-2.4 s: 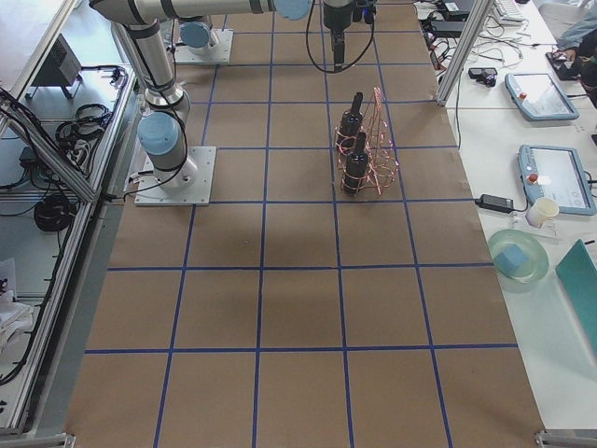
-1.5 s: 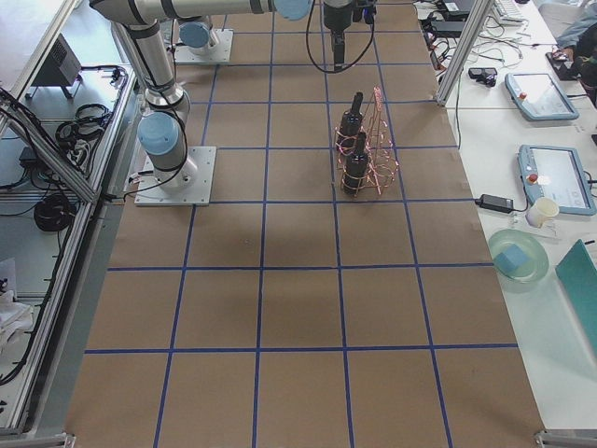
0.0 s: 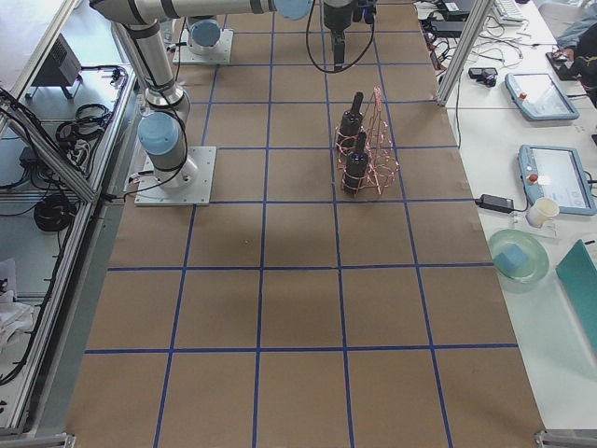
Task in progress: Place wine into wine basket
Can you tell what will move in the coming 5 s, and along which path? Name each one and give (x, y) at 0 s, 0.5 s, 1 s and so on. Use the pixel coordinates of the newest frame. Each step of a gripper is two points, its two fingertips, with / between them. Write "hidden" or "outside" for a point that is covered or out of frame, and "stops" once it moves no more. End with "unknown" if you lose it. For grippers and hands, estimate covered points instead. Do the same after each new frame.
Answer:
robot's left gripper: outside outside outside outside outside outside outside outside outside outside (336, 15)/(338, 19)

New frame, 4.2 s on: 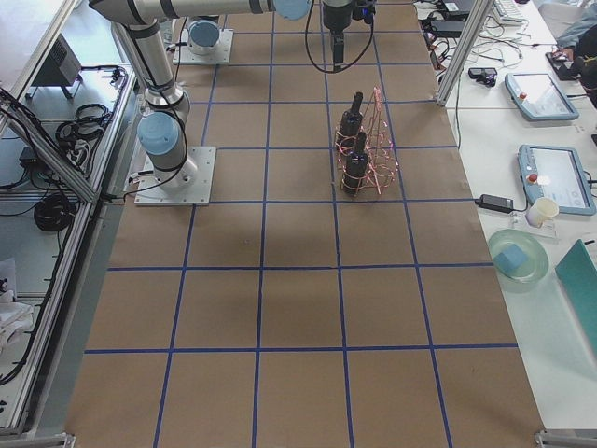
robot's left gripper: outside outside (330, 24)/(332, 28) (323, 33)/(324, 37) (322, 33)/(323, 38) (320, 36)/(320, 41) (319, 36)/(320, 41) (323, 15)/(325, 27) outside/(339, 1) outside outside
robot's right gripper: (336, 52)/(337, 72) (336, 52)/(337, 72) (335, 53)/(337, 72) (335, 53)/(337, 72) (335, 53)/(337, 72) (334, 54)/(336, 73) (334, 54)/(336, 73) (334, 54)/(337, 73) (334, 54)/(337, 74) (332, 36)/(332, 54) (328, 20)/(326, 36)

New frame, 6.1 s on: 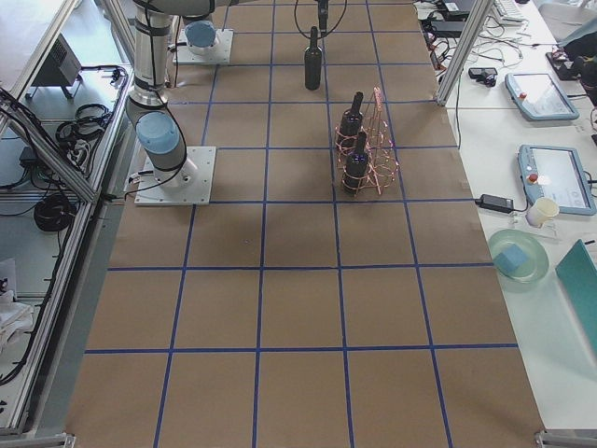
dark wine bottle: (312, 64) (312, 64) (312, 64) (312, 63) (313, 72) (314, 81) (319, 93) (329, 111) (346, 119) (358, 124) (359, 128)
robot's right gripper: (324, 23)/(323, 37) (320, 31)/(320, 42) (317, 35)/(317, 42) (316, 36)/(316, 41) (318, 34)/(317, 39) (322, 44)/(322, 49) (324, 68)/(325, 75) (334, 82)/(336, 89) (360, 87)/(362, 94) (368, 90)/(370, 98) (368, 95)/(370, 103)

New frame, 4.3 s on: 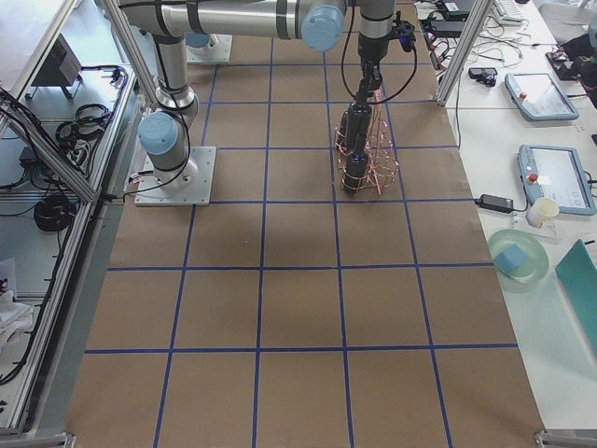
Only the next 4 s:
dark wine bottle: (358, 122) (359, 127) (359, 131) (358, 136) (356, 141) stops
robot's right gripper: (367, 90)/(369, 97) (367, 93)/(370, 100) (370, 102)/(372, 109) (370, 111)/(373, 119) (369, 106)/(373, 119) (358, 80)/(364, 101) (333, 56)/(334, 76) (318, 49)/(317, 68) (323, 48)/(323, 66)

